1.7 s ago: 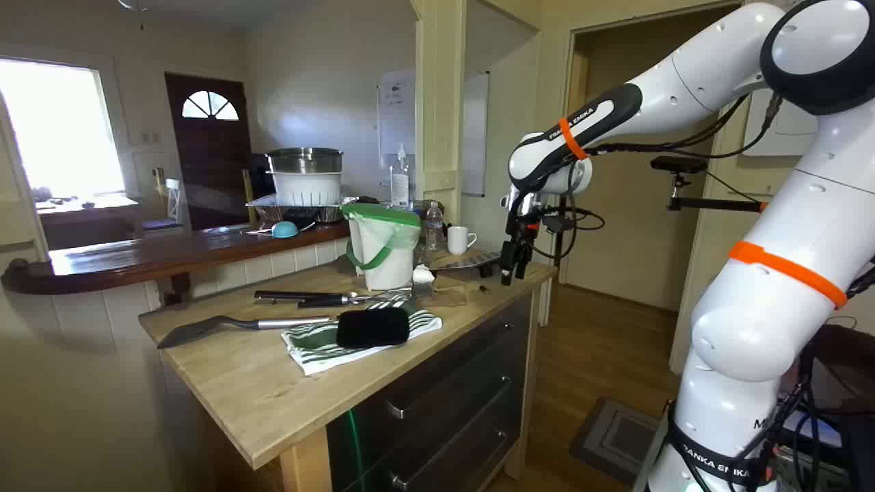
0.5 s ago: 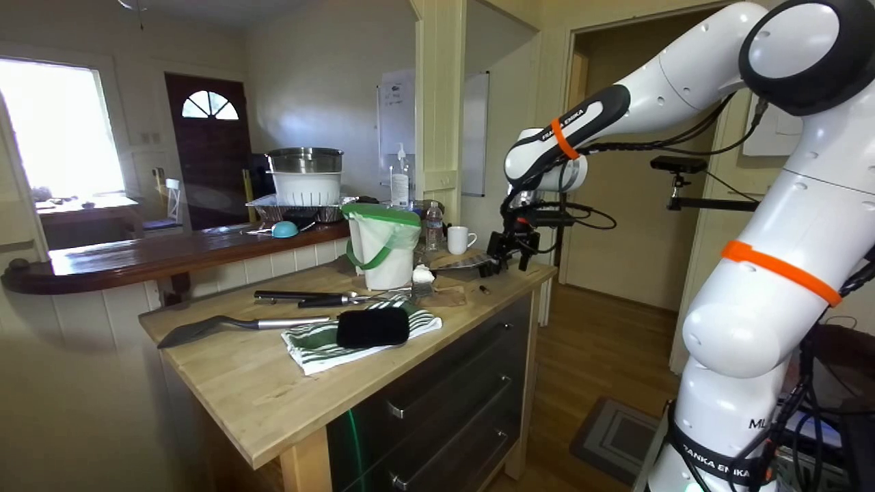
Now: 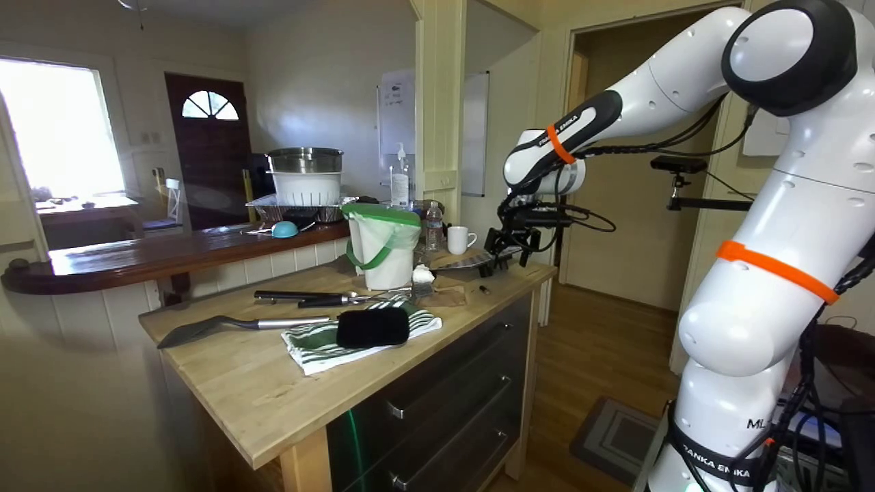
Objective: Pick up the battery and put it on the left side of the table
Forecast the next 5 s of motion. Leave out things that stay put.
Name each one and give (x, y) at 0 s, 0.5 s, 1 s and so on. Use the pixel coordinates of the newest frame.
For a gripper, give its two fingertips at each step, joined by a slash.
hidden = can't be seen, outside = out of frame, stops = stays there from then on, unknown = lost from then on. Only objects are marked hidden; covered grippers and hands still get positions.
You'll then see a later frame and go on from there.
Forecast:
small black battery: (483, 288) (483, 288) (483, 288) (483, 288) (483, 288) (480, 288) (468, 279) (443, 259) (415, 255) (357, 257) (308, 259)
gripper: (521, 266)/(494, 268) (515, 267)/(488, 268) (508, 279)/(485, 281) (501, 287)/(485, 289) (493, 291)/(482, 292) (489, 292)/(485, 293) (475, 284)/(471, 285) (447, 259)/(444, 259) (435, 259)/(432, 260) (356, 255)/(353, 258) (306, 262)/(305, 265)

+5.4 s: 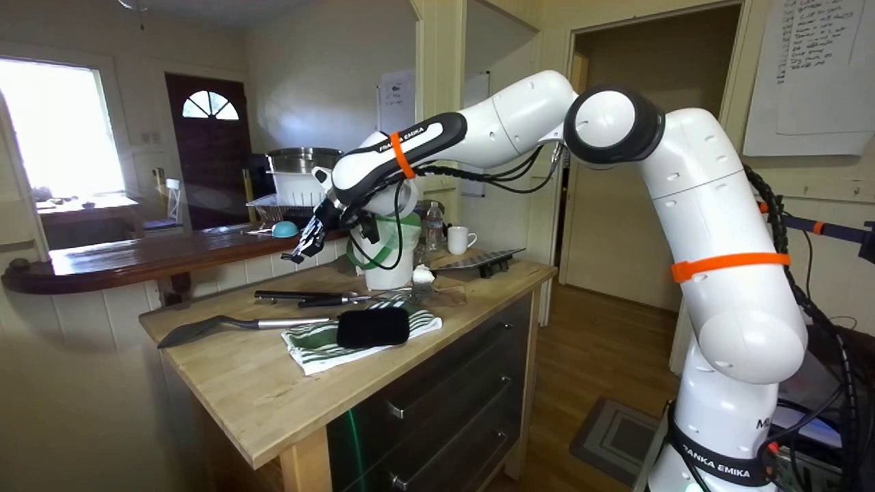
small black battery: (291, 257) (285, 250) (274, 244) (264, 245) (265, 267) (267, 282) (269, 292) (271, 302) (273, 308) (274, 312) (276, 315)
gripper: (296, 257)/(296, 261) (291, 253)/(291, 257) (278, 224)/(276, 227) (270, 248)/(268, 251) (270, 269)/(267, 272) (273, 283)/(272, 287) (275, 290)/(273, 294) (276, 300)/(274, 304) (278, 313)/(277, 317) (280, 312)/(277, 322) (274, 284)/(265, 304)

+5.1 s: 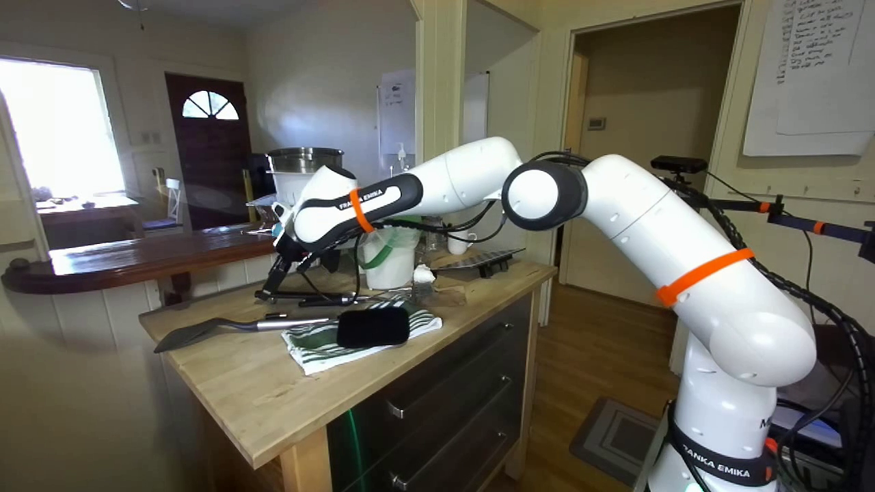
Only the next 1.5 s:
white bucket with green lid and handle: (388, 246) (386, 246) (379, 247) (366, 250)
gripper: (273, 278)/(264, 298) (303, 238)/(296, 254) (353, 204)/(345, 211) (382, 188)/(368, 194)

